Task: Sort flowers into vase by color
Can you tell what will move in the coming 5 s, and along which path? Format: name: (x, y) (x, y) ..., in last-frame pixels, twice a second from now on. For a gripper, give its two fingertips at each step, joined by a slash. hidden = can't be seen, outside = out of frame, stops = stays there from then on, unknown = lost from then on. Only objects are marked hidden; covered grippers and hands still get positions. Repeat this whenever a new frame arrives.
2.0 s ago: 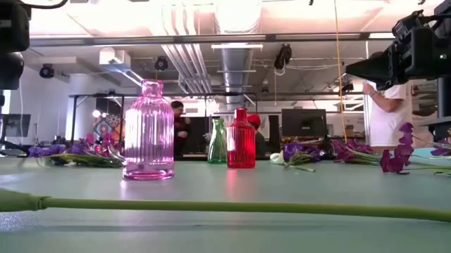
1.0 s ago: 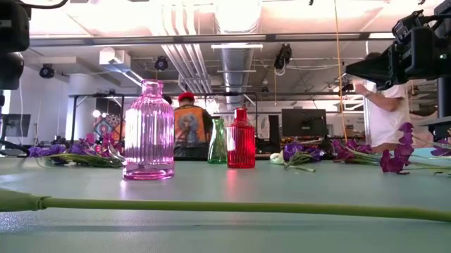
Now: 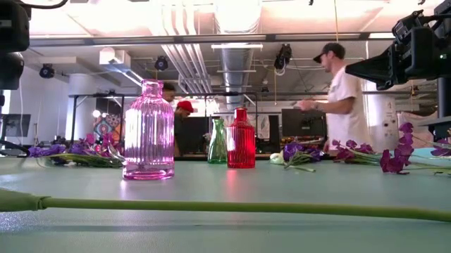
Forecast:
robot's left gripper: outside outside outside outside outside (102, 7)/(102, 7) (132, 14)/(132, 14) (154, 38)/(154, 38) (146, 72)/(146, 71) (153, 82)/(153, 82) (92, 106)/(92, 106)
robot's right gripper: (345, 79)/(345, 80) (345, 79)/(345, 80) (345, 79)/(345, 80) (345, 79)/(345, 80) (346, 57)/(345, 58) (347, 32)/(347, 34) (337, 24)/(337, 26) (324, 46)/(325, 47) (322, 57)/(323, 58) (323, 62)/(324, 63) (320, 53)/(321, 54)

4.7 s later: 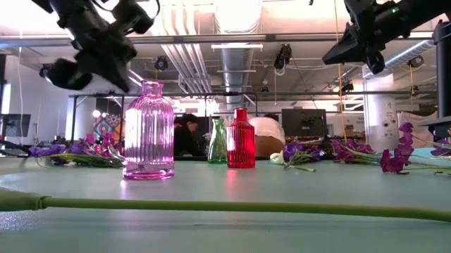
robot's left gripper: (125, 94)/(125, 94) (101, 112)/(101, 112) (98, 129)/(98, 129) (107, 128)/(107, 128) (103, 128)/(114, 126) (100, 129)/(117, 126) (101, 131)/(117, 127) (96, 147)/(113, 142) (96, 164)/(111, 158) (92, 168)/(106, 162) (95, 166)/(102, 163)

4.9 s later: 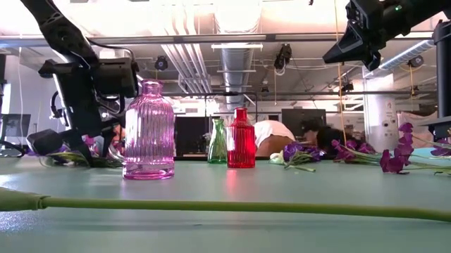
violet flower bunch: (76, 156) (81, 156) (90, 149) (108, 116) (149, 68) (201, 40) (214, 37) (215, 44) (216, 56) (218, 60) (219, 71)
robot's left gripper: (94, 166)/(102, 163) (97, 165)/(103, 163) (101, 162)/(101, 162) (109, 123)/(109, 123) (160, 66)/(160, 66) (199, 39)/(199, 39) (217, 44)/(217, 44) (217, 46)/(217, 46) (218, 57)/(218, 57) (220, 61)/(220, 61) (221, 69)/(221, 68)
robot's right gripper: (323, 60)/(324, 61) (324, 61)/(324, 62) (325, 63)/(325, 64) (324, 62)/(325, 63) (324, 62)/(325, 63) (323, 60)/(323, 61) (317, 52)/(318, 53) (311, 53)/(312, 54) (309, 59)/(310, 59) stops

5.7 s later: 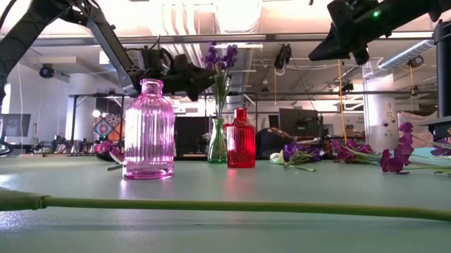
violet flower bunch: (220, 88) (220, 88) (220, 88) (223, 89) (226, 90) (229, 92) stops
magenta flower bunch: (362, 155) (362, 155) (362, 155) (362, 155) (362, 155) (362, 155) (362, 155) (360, 154) (357, 154) (354, 153) (334, 97)
robot's left gripper: (217, 77)/(215, 70) (199, 82)/(193, 70) (203, 60)/(199, 52) (201, 30)/(197, 23) (170, 78)/(171, 75) (143, 90)/(145, 88) (141, 74)/(143, 71) (144, 76)/(145, 73) (146, 76)/(148, 73) stops
robot's right gripper: (309, 59)/(310, 60) (309, 59)/(310, 60) (305, 65)/(306, 66) (294, 56)/(295, 57) (327, 78)/(328, 79) (341, 104)/(346, 104) (362, 133)/(377, 130) (371, 159)/(386, 155) (375, 164)/(386, 161) (376, 160)/(376, 160) (346, 108)/(346, 108)

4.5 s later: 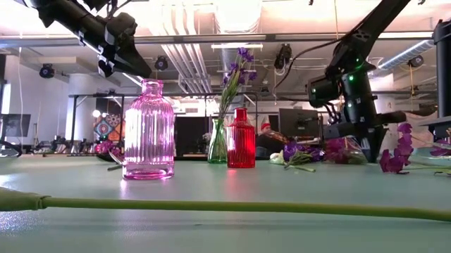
magenta flower bunch: (354, 153) (334, 97) (309, 49) (282, 27) (269, 30) (260, 35) (257, 38) (257, 41) (256, 50) (253, 63) (251, 72)
robot's right gripper: (376, 160)/(376, 160) (346, 108)/(346, 108) (301, 50)/(301, 51) (282, 20)/(282, 20) (261, 29)/(261, 29) (256, 38)/(256, 39) (255, 44)/(255, 44) (254, 46)/(255, 48) (253, 47)/(255, 51) (253, 51)/(256, 57) (258, 55)/(262, 64)

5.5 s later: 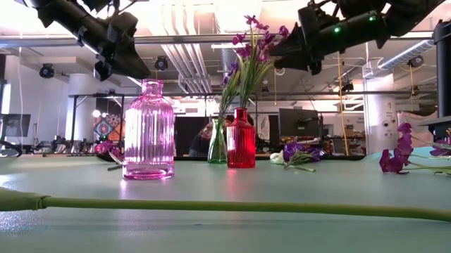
white flower with green stem: hidden hidden hidden hidden hidden hidden hidden (7, 162) (25, 133) (42, 76) (55, 25)
robot's left gripper: (147, 78)/(150, 75) (132, 71)/(135, 67) (109, 65)/(112, 60) (31, 67)/(37, 63) outside outside outside outside outside (101, 37)/(101, 37) outside
robot's right gripper: (270, 54)/(275, 64) (283, 59)/(287, 70) (290, 72)/(295, 83) (302, 77)/(304, 91) (306, 73)/(306, 89) stops

